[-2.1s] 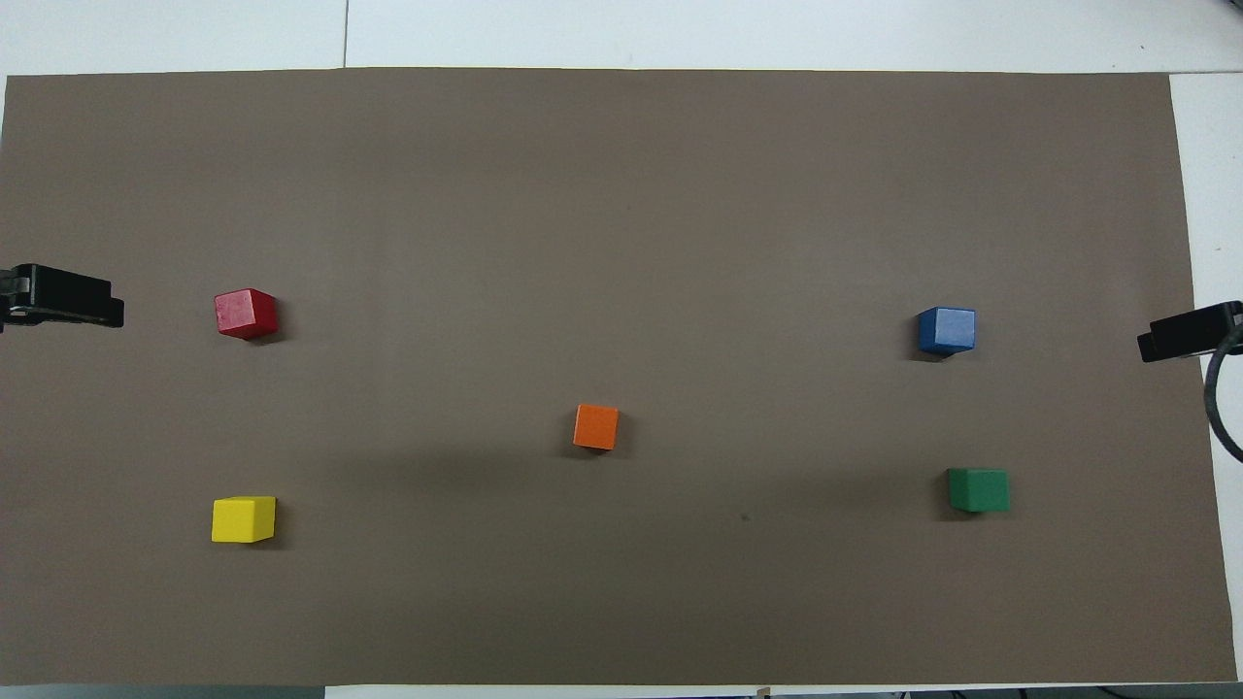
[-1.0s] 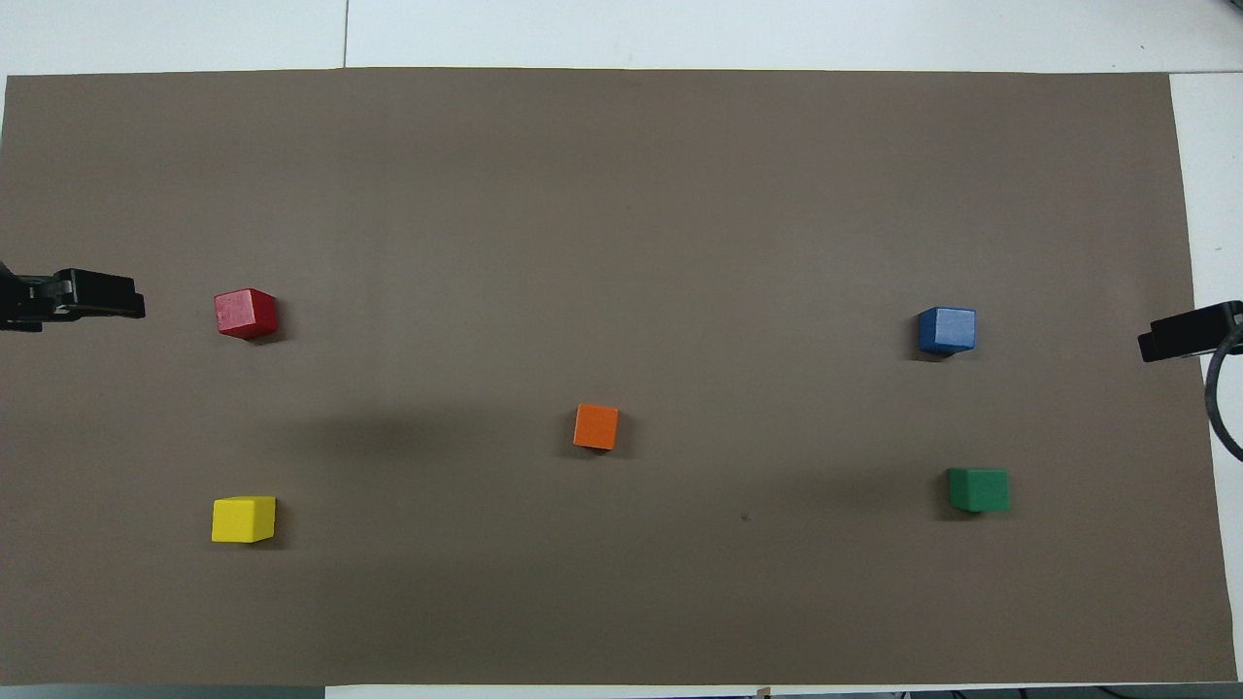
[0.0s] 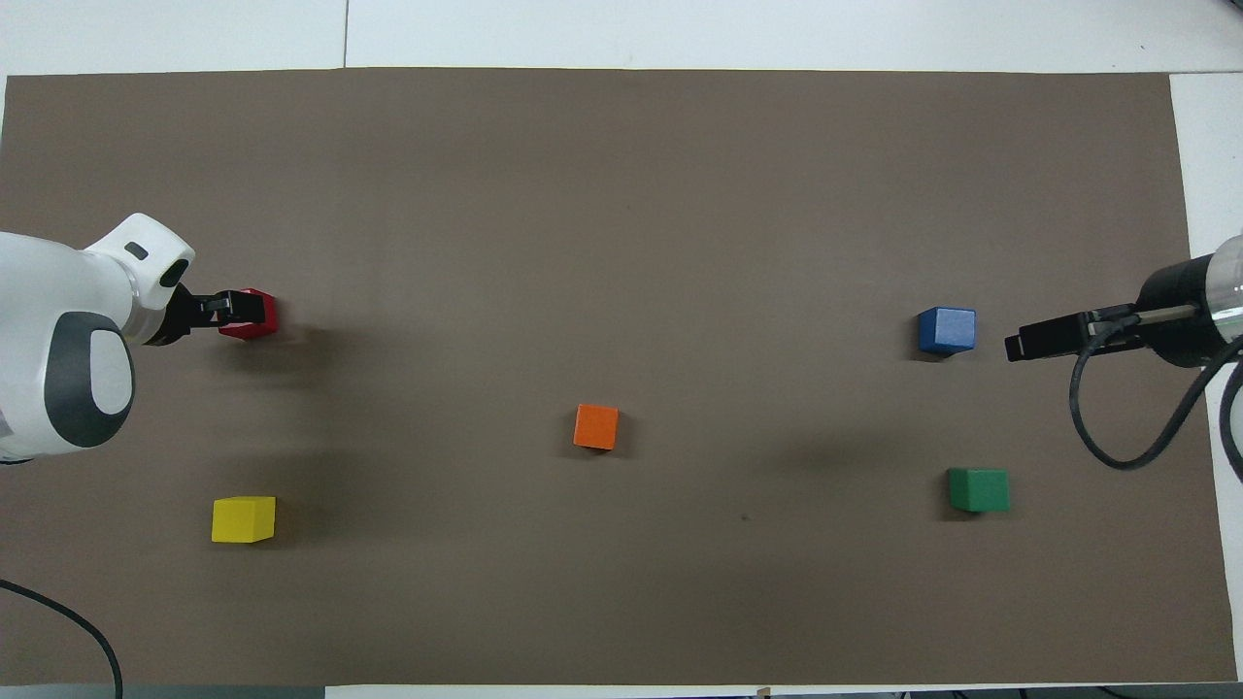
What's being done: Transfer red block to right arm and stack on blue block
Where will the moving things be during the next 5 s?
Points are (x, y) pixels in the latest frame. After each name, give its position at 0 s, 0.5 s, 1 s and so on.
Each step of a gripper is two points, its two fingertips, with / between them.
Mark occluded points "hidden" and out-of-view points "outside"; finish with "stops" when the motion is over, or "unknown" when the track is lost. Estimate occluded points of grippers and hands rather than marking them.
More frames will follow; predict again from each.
red block: (247, 315) (247, 313) (250, 306) (368, 364) (535, 404) (593, 394) (610, 385) (612, 403) (614, 416) (609, 411) (603, 380)
robot's left gripper: (246, 310)/(176, 321) (267, 319)/(218, 326) (261, 281)/(226, 307) (386, 338)/(363, 396) (561, 369)/(560, 431) (627, 348)/(642, 408) (619, 351)/(635, 408) (622, 374)/(636, 430) (621, 378)/(633, 434) (616, 377)/(630, 453) (535, 336)/(546, 443)
robot's right gripper: (1106, 338)/(1021, 348) (984, 332)/(934, 343) (868, 337)/(853, 343) (776, 342)/(797, 345) (692, 341)/(733, 345) (636, 377)/(688, 386) (601, 401)/(663, 404) (590, 407)/(646, 408) (585, 416)/(622, 416) (583, 413)/(619, 413) (580, 375)/(601, 372)

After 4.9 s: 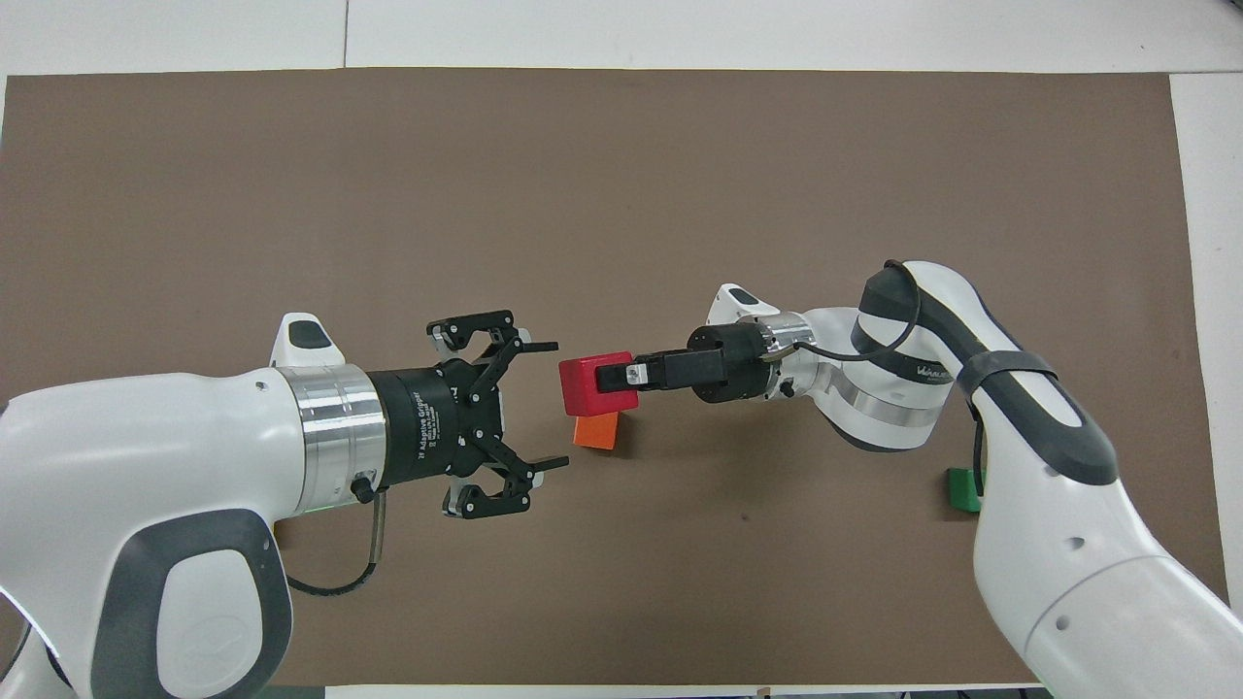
red block: (598, 382) (645, 364) (802, 340) (926, 303) (973, 295) (977, 308) (968, 318) stops
robot's left gripper: (543, 342)/(554, 449) (424, 281)/(430, 382) (276, 239)/(236, 317) (254, 285)/(169, 324) (193, 316)/(92, 343) (165, 334)/(57, 359) (93, 317)/outside (108, 305)/outside stops
robot's right gripper: (577, 380)/(601, 378) (671, 359)/(670, 358) (802, 336)/(779, 344) (945, 291)/(907, 303) (995, 283)/(950, 288) (1000, 299)/(957, 300) (989, 310)/(947, 310) (986, 315)/(943, 316) (983, 316)/(941, 317) (991, 317)/(935, 317) (1039, 292)/(960, 291)

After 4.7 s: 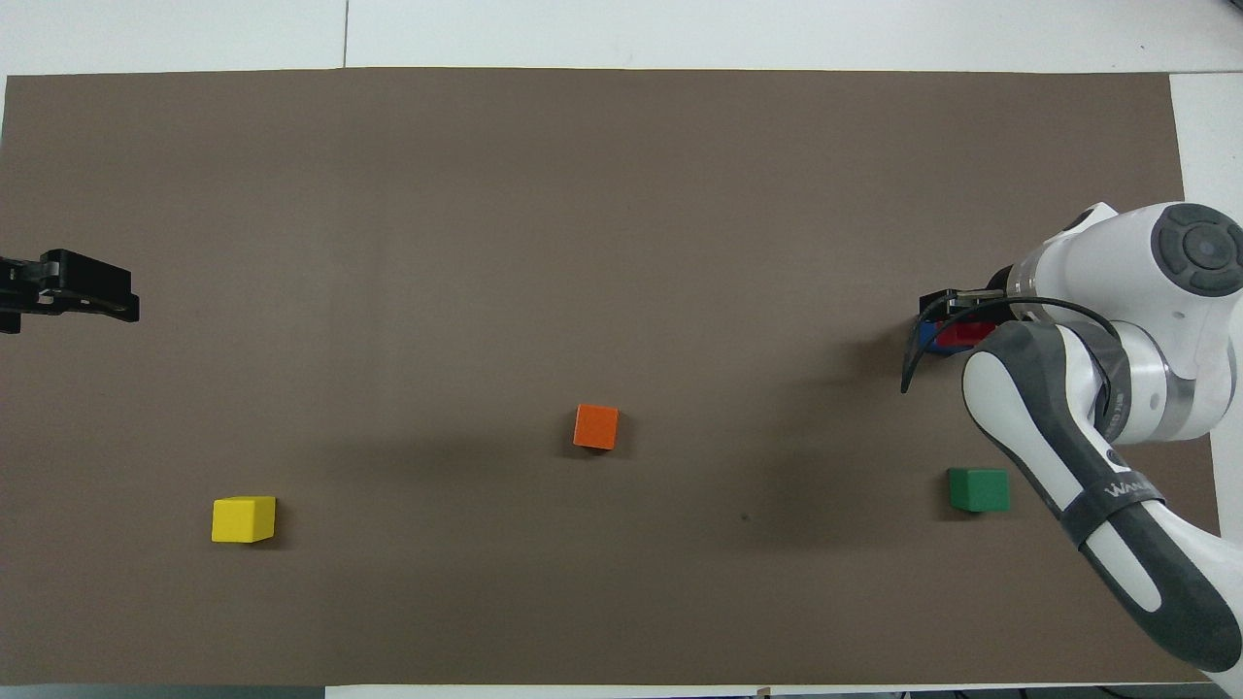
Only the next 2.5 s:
robot's right gripper: (1009, 310)/(936, 310) (1081, 268)/(993, 268) (1168, 292)/(1063, 293) (1209, 317)/(1097, 317) (1234, 312)/(1118, 311) outside/(1134, 310)

